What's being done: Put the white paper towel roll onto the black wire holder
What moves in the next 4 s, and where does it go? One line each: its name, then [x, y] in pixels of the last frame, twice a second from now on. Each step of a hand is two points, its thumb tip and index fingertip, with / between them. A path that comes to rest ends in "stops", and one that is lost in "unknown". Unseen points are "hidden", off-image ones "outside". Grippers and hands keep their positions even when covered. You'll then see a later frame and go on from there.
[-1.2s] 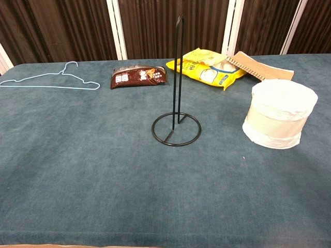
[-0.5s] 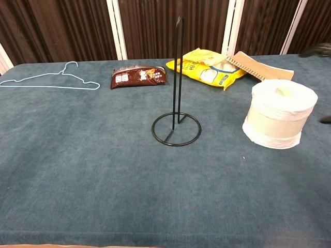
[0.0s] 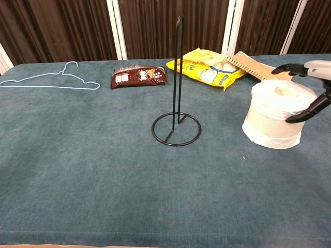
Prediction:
white paper towel roll: [279, 113] [278, 114] [279, 75] [253, 3] [206, 3] [187, 15] [183, 47] [180, 93] [179, 112]
five-fingered robot hand: [287, 120]/[272, 72] [280, 123]/[273, 81] [288, 84]/[288, 36] outside outside [187, 13]/[189, 0] [192, 19]/[195, 0] [218, 26]/[226, 0] outside

